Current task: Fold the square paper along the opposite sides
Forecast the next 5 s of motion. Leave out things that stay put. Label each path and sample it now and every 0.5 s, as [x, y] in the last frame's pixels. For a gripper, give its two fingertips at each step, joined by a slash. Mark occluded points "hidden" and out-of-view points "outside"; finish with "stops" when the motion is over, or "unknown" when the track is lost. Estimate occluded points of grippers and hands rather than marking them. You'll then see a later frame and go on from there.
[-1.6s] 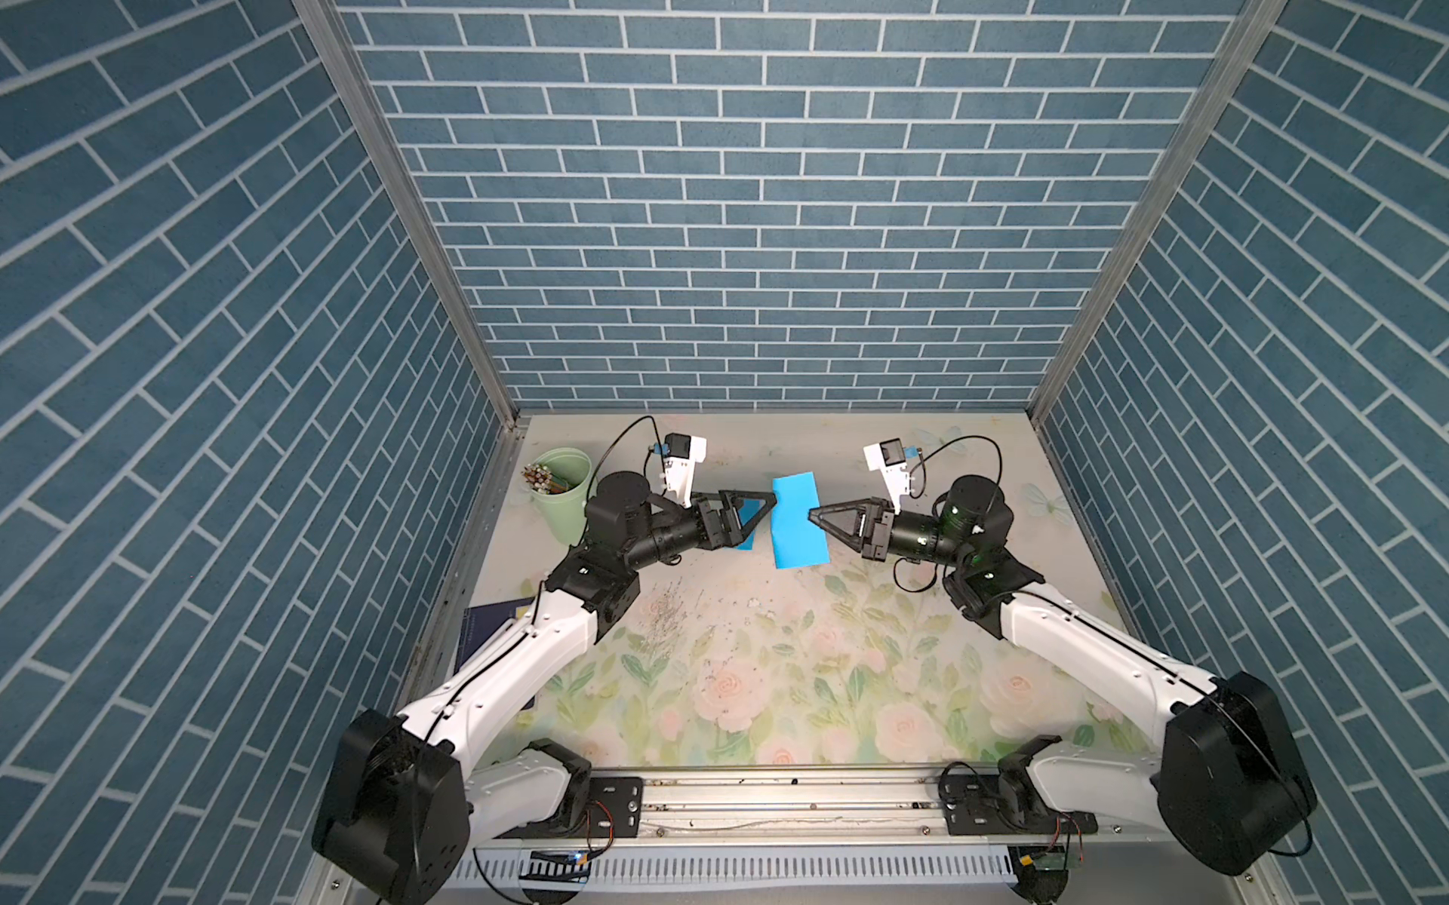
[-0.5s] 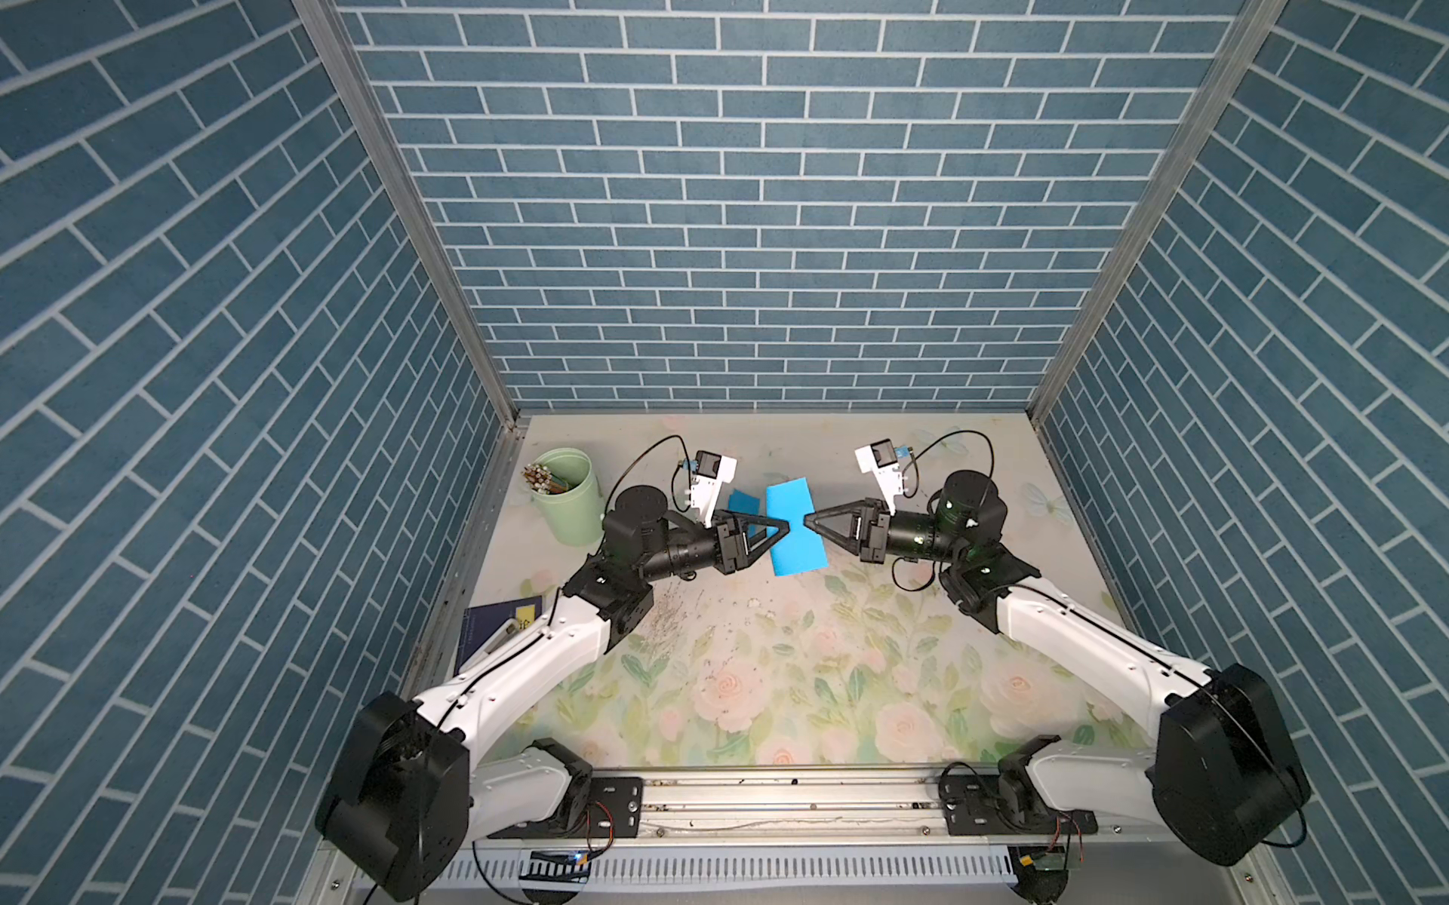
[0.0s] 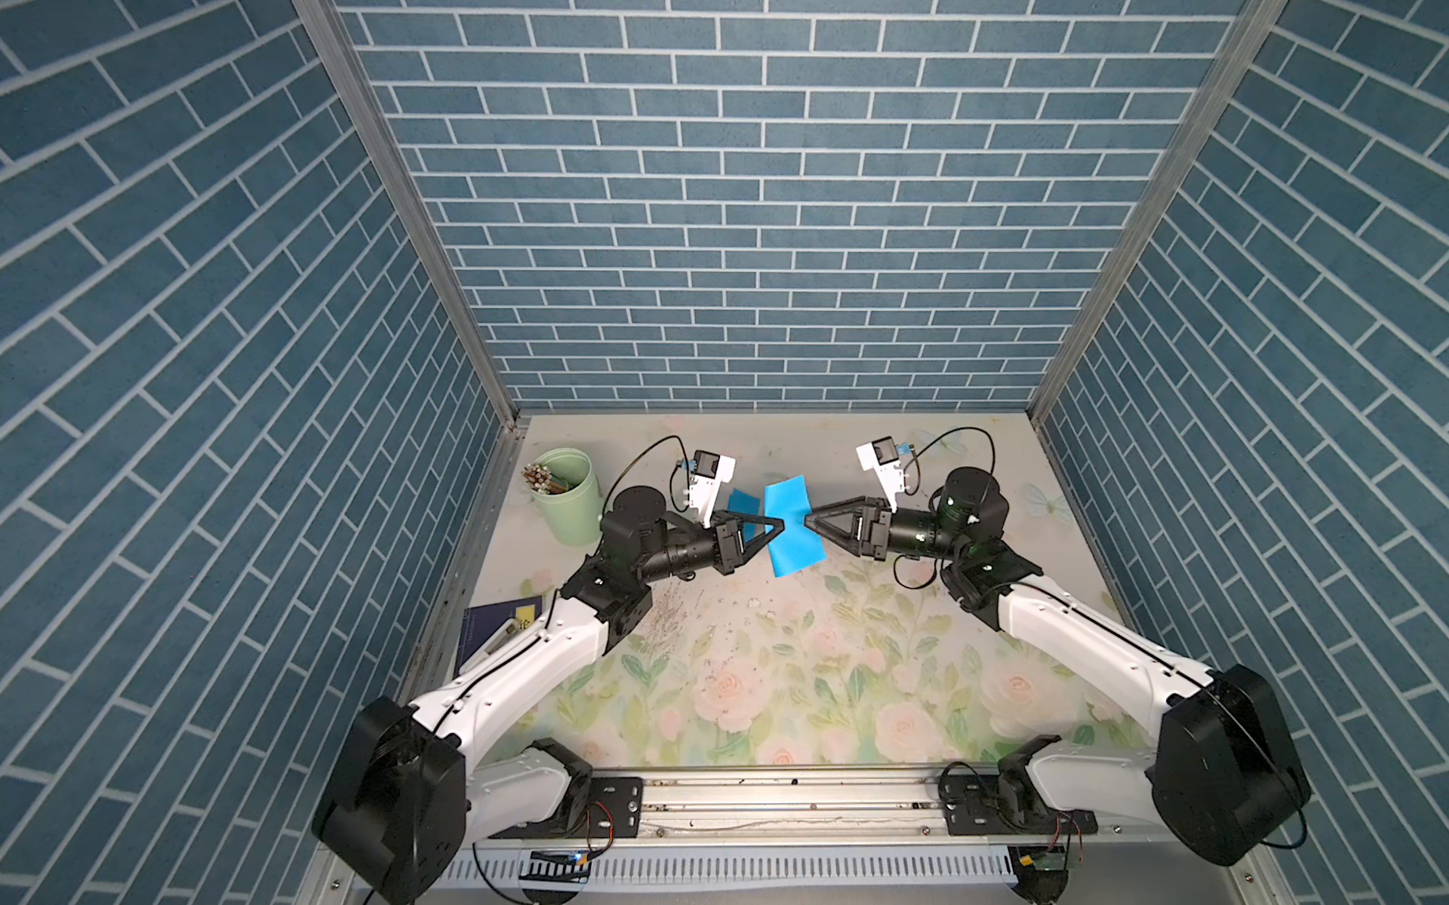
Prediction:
blue square paper: [795, 527] [794, 525] [792, 523] [793, 506] [794, 490] [786, 486] [774, 485] [777, 487] [801, 494] [791, 495] [772, 495]
robot's left gripper: [781, 524]/[784, 525] [780, 524]/[782, 525] [779, 521]/[782, 522] [778, 521]/[782, 522] [728, 478]/[755, 488] [760, 493]/[773, 503] [751, 486]/[758, 492] [751, 490]/[751, 490] [786, 491]/[786, 492] [766, 484]/[767, 484] [766, 489]/[767, 490]
robot's right gripper: [807, 518]/[809, 513] [810, 519]/[812, 515] [810, 536]/[811, 533] [810, 534]/[811, 534] [815, 504]/[815, 504] [812, 484]/[811, 484] [813, 492]/[813, 492] [817, 498]/[817, 498] [817, 490]/[825, 488] [814, 474]/[824, 469] [803, 498]/[810, 486]

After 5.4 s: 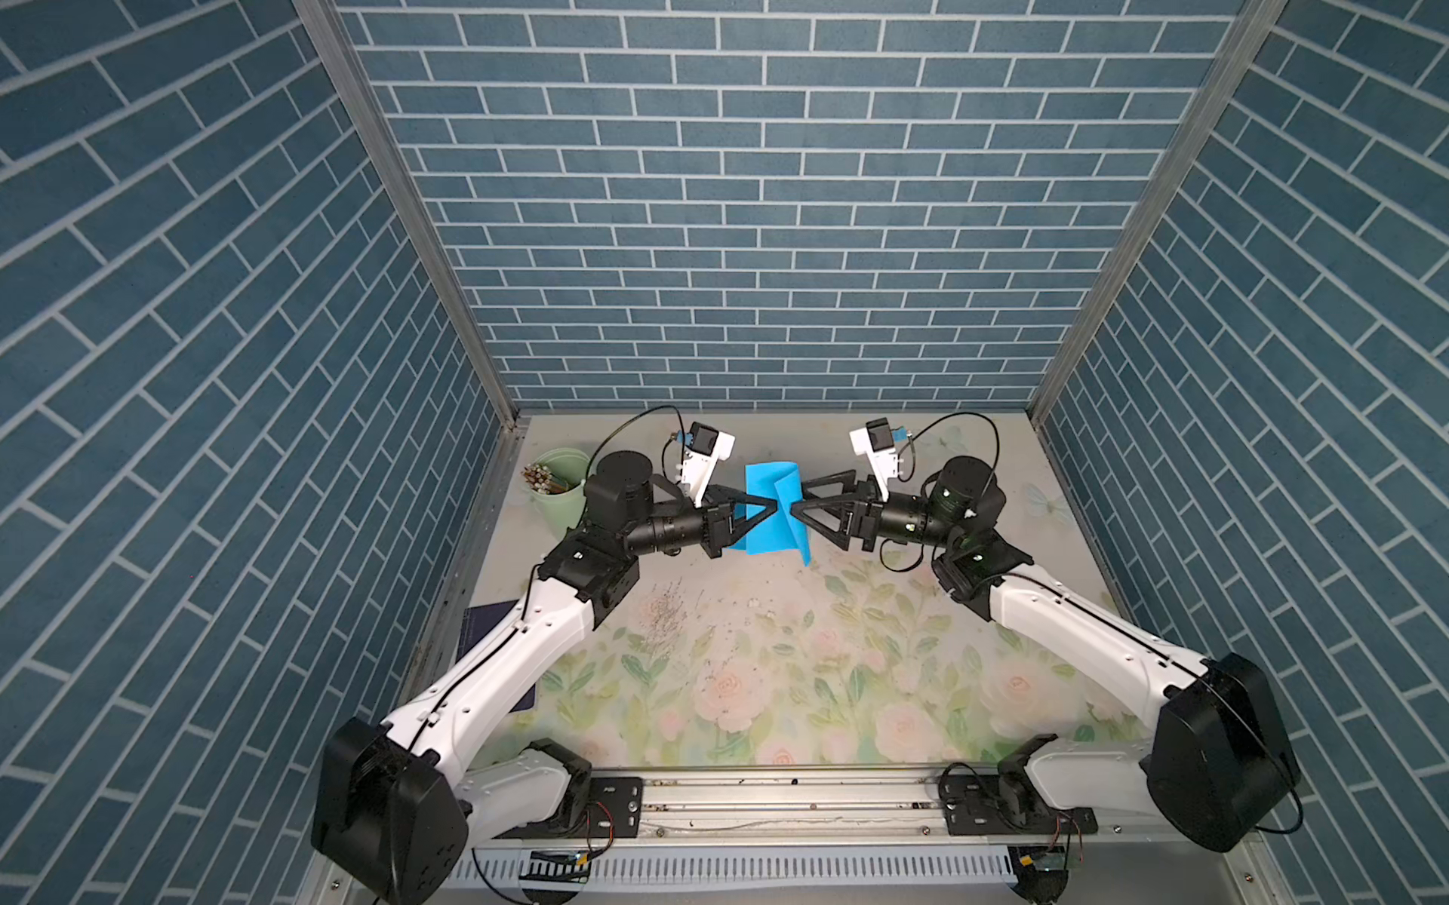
robot's right gripper: [792, 508]/[796, 489] [784, 503]/[782, 485] [789, 499]/[787, 494] [794, 491]/[794, 491] [796, 490]/[796, 489] [825, 490]/[831, 480] [828, 490]/[839, 487] [819, 481]/[829, 472] [801, 498]/[806, 484] [786, 501]/[789, 487] [787, 494]/[787, 484]

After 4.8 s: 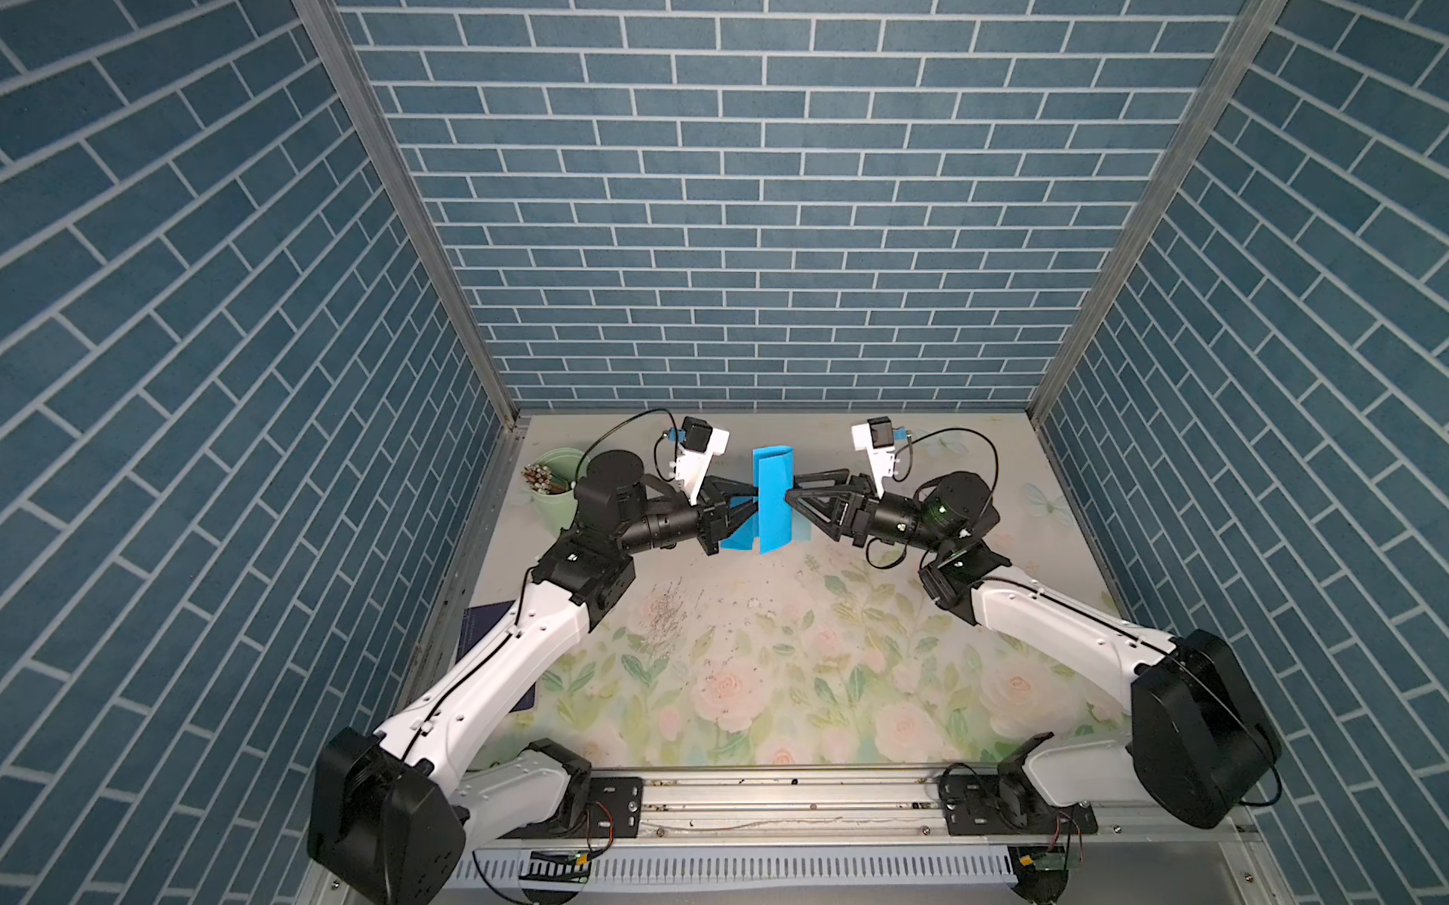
blue square paper: [774, 500] [774, 498] [772, 498] [774, 498] [774, 500] [774, 500] [774, 498] [774, 500] [775, 501] [777, 517] [779, 534]
robot's left gripper: [770, 493]/[771, 493] [769, 495]/[769, 496] [768, 496]/[768, 497] [768, 496]/[768, 497] [767, 497]/[767, 498] [750, 492]/[764, 509] [730, 468]/[768, 496] [751, 473]/[765, 483] [755, 484]/[772, 496] [768, 495]/[768, 496] [772, 532]/[773, 532]
robot's right gripper: [787, 494]/[788, 482] [788, 491]/[787, 483] [787, 491]/[786, 485] [786, 492]/[785, 489] [786, 493]/[785, 490] [789, 490]/[788, 488] [788, 491]/[788, 489] [787, 492]/[787, 490] [790, 489]/[790, 488] [790, 488]/[790, 487] [818, 508]/[826, 496]

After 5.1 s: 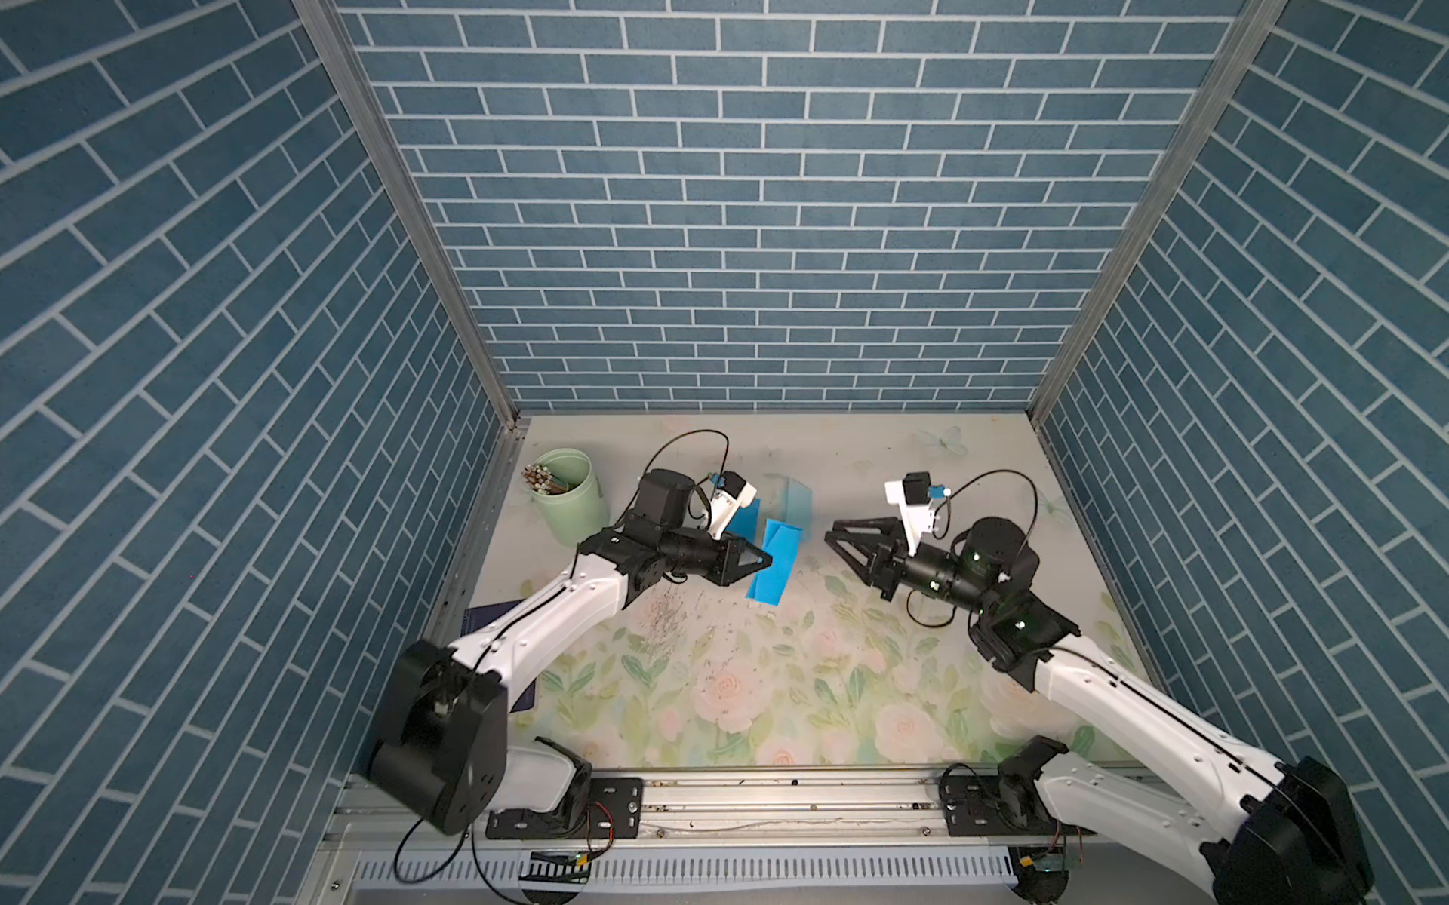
blue square paper: [774, 563] [782, 643] [783, 650] [783, 649] [782, 648] [774, 639] [767, 627] [764, 622] [763, 622] [763, 620] [768, 642]
robot's left gripper: [770, 558]/[771, 559] [779, 647]/[779, 647] [781, 642]/[781, 643] [780, 642]/[780, 642] [779, 641]/[780, 641] [776, 637]/[776, 637] [762, 620]/[763, 621] [760, 616]/[760, 616] [759, 615]/[760, 616] [759, 615]/[760, 615] [767, 641]/[768, 641]
robot's right gripper: [826, 534]/[834, 524] [801, 649]/[802, 647] [782, 656]/[782, 655] [787, 650]/[787, 649] [786, 648]/[786, 647] [780, 647]/[781, 646] [772, 657]/[773, 656] [771, 632]/[772, 630] [760, 641]/[761, 640] [747, 656]/[747, 655] [785, 598]/[786, 597]

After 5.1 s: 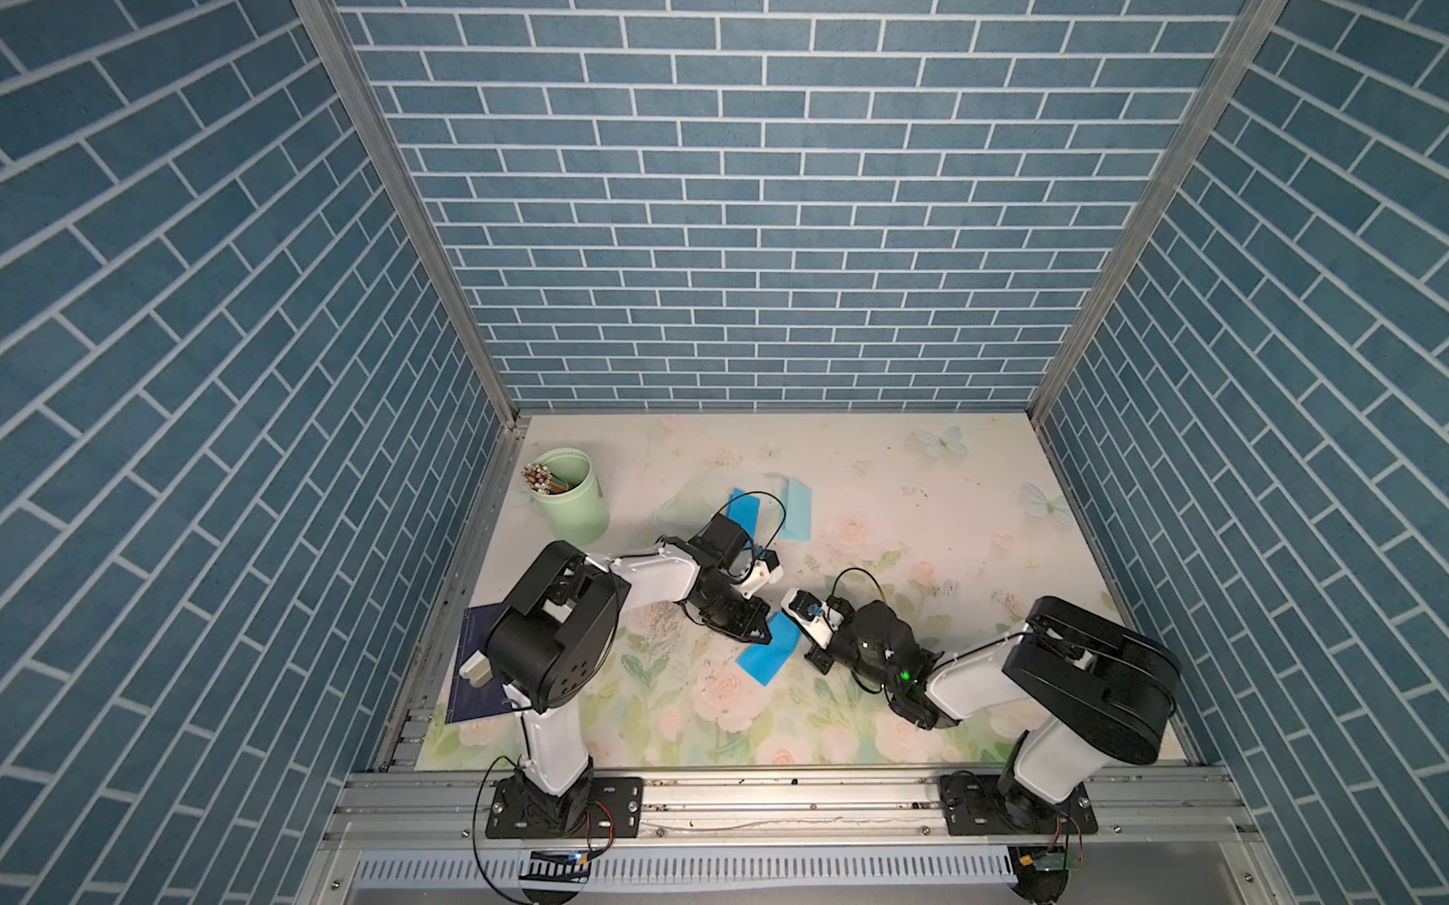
robot's right gripper: [784, 610]/[784, 609] [784, 640]/[784, 639] [799, 627]/[799, 627] [812, 614]/[813, 613] [773, 638]/[774, 637] [768, 638]/[769, 637] [777, 648]/[777, 647] [791, 658]/[791, 657] [792, 619]/[792, 618] [771, 630]/[771, 630] [764, 637]/[765, 636]

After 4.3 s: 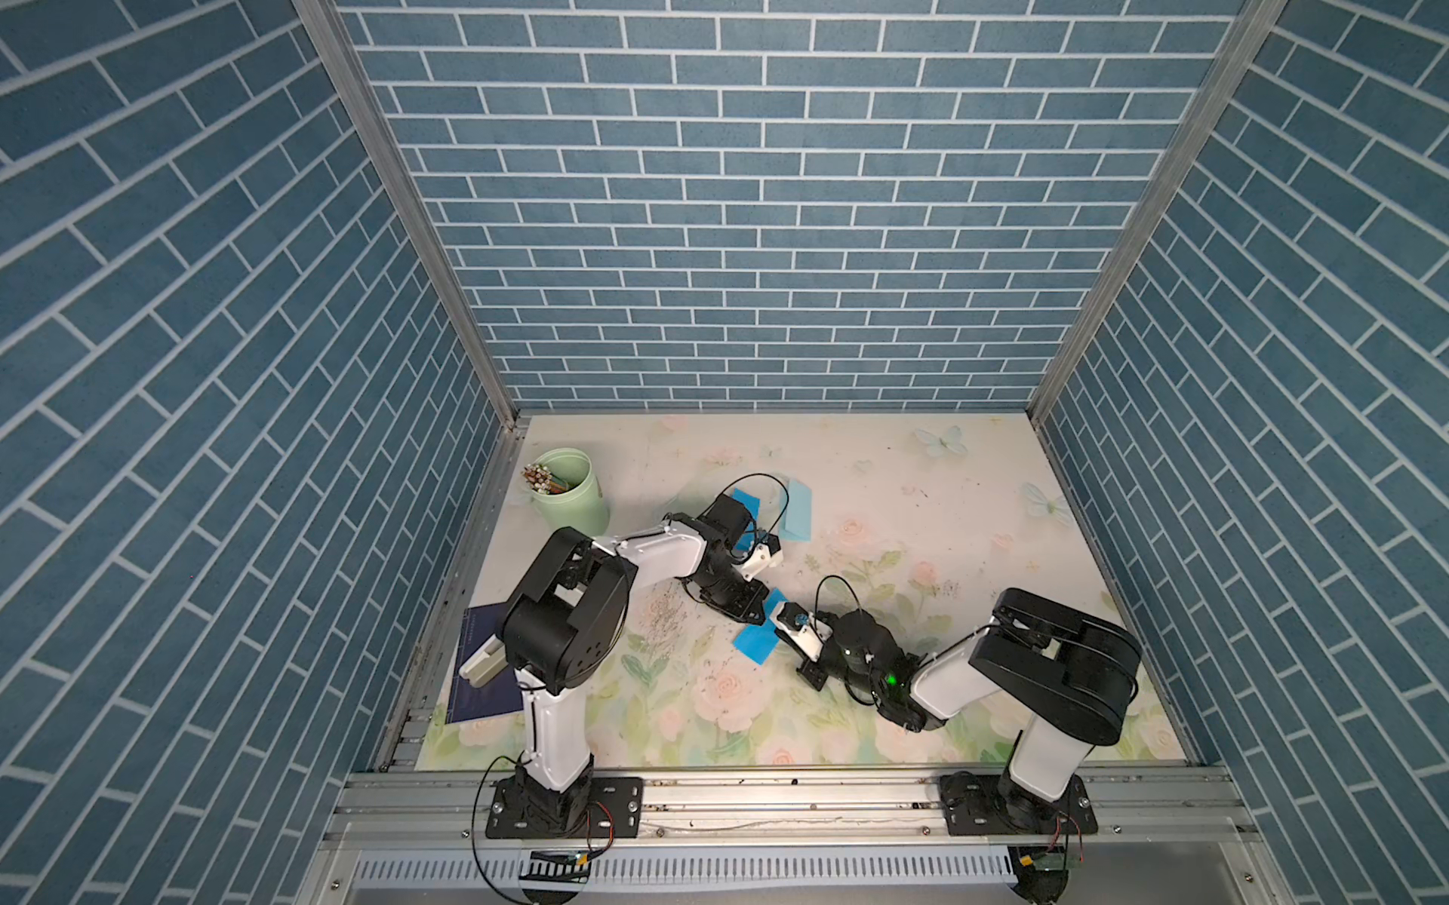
robot's right gripper: [777, 631]/[778, 630] [766, 635]/[766, 634] [761, 641]/[761, 640] [753, 649]/[754, 648] [748, 656]/[748, 655] [746, 663]/[747, 663] [765, 643]/[766, 642] [777, 602]/[777, 601] [769, 614]/[770, 613] [775, 599]/[775, 598] [780, 594]/[781, 593]

